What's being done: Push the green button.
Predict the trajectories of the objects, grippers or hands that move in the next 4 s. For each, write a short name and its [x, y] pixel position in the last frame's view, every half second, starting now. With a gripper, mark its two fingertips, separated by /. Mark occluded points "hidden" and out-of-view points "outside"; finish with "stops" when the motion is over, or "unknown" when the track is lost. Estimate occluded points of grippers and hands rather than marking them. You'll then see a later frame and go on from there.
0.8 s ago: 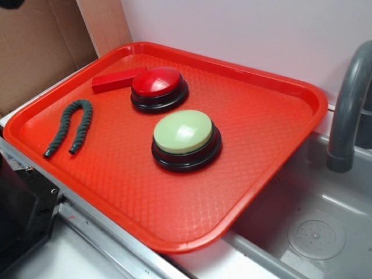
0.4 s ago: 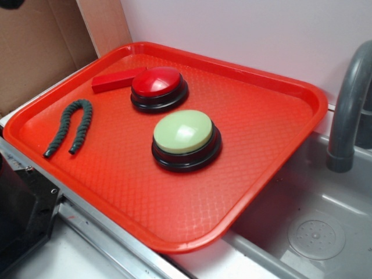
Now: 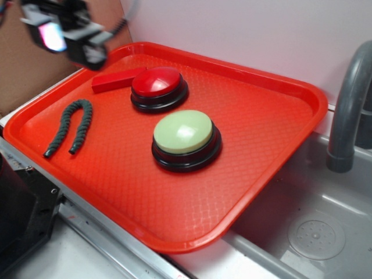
robot's right gripper: [60, 56]/[93, 68] [149, 80]/[193, 90] [165, 100]/[207, 112] [167, 114]/[206, 129] [153, 89]/[188, 111] [133, 58]/[162, 81] [131, 57]/[147, 79] [134, 60]/[147, 84] [131, 58]/[145, 82]

